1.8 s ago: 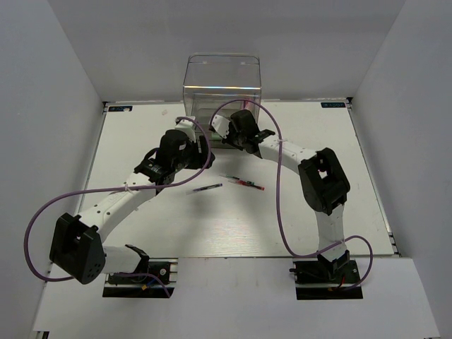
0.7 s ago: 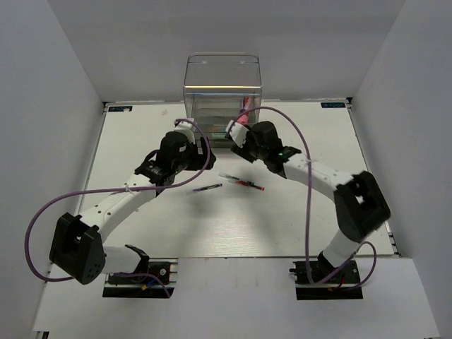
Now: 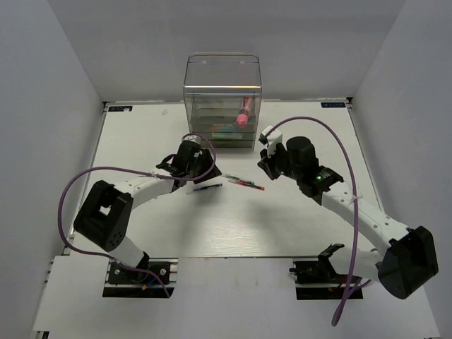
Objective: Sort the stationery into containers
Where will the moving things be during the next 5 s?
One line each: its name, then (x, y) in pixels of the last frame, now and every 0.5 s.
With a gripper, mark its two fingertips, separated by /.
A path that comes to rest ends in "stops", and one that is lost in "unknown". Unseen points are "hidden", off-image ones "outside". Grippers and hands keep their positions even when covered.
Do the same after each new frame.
clear plastic drawer: (223, 135) (223, 135) (223, 135) (223, 134) (222, 133) (221, 138) (220, 149) stops
robot's left gripper: (211, 177)/(220, 173) (220, 163)/(226, 156) (217, 149)/(222, 143) (216, 146)/(219, 140) (216, 140)/(217, 139) (215, 144)/(216, 144) (213, 156)/(213, 155) (211, 156)/(217, 149) (202, 150)/(207, 147) (195, 153)/(210, 156) (196, 153)/(211, 157)
robot's right gripper: (258, 163)/(258, 163) (261, 168)/(262, 167) (260, 167)/(261, 166) (260, 167)/(261, 165) (260, 167)/(261, 166) (259, 168)/(260, 167) (257, 171)/(260, 168) (254, 180)/(261, 171) (250, 190)/(251, 186) (238, 177)/(241, 171) (234, 177)/(238, 169)

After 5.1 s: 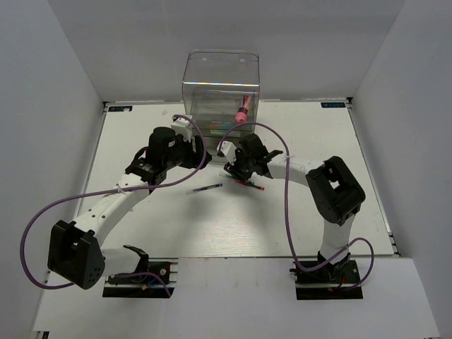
green pen: (237, 179) (237, 179) (237, 177) hidden hidden hidden (230, 150) stops
blue pen: (206, 188) (206, 188) (206, 188) (206, 188) (206, 188) (206, 188) (206, 188) (206, 188) (206, 188) (208, 186) (214, 160)
robot's left gripper: (196, 154)/(211, 157) (196, 154)/(211, 157) (203, 161)/(204, 161) (199, 165)/(207, 166) (198, 169)/(207, 171) (199, 174)/(208, 176) (200, 181)/(210, 184) (203, 184)/(213, 187) (205, 186)/(211, 189) (210, 187)/(210, 188) (221, 153)/(221, 153)
robot's right gripper: (234, 177)/(237, 169) (232, 178)/(233, 173) (231, 174)/(231, 174) (228, 151)/(228, 151) (225, 146)/(227, 138) (236, 157)/(237, 156) (247, 178)/(248, 176) (250, 184)/(251, 180) (251, 187)/(252, 183) stops

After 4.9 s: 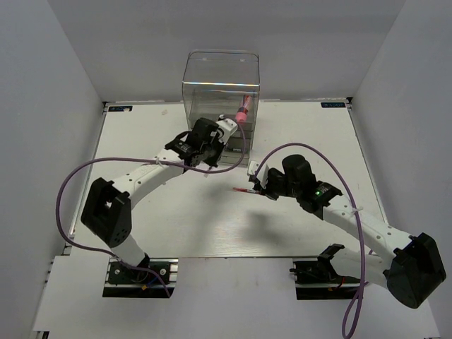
blue pen: (214, 160) hidden hidden hidden (222, 147) (222, 147) (222, 147) (222, 147) (222, 147) hidden hidden
red pen: (245, 191) (245, 191) (245, 191) (245, 191) (245, 191) (245, 189) (245, 189) hidden hidden (227, 153) (227, 153)
robot's left gripper: (219, 157)/(219, 158) (220, 137)/(220, 137) (219, 135)/(221, 140) (212, 121)/(225, 138) (191, 150)/(213, 159) (186, 150)/(209, 157) stops
robot's right gripper: (252, 188)/(254, 183) (252, 187)/(254, 182) (253, 189)/(255, 181) (253, 191)/(256, 182) (246, 195)/(249, 183) (243, 191)/(246, 181) (243, 190)/(243, 190) (234, 152)/(234, 152) (227, 143)/(228, 138) (223, 151)/(223, 151) (220, 165)/(220, 165)

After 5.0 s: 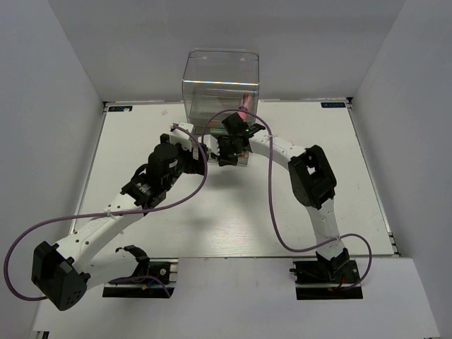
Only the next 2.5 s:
clear plastic drawer: (220, 148) (221, 139) (222, 132) stops
robot's right gripper: (220, 165)/(220, 165) (229, 153)/(229, 153) (236, 147)/(236, 147) (240, 142)/(240, 142) (234, 157)/(237, 150) (249, 170)/(265, 154)

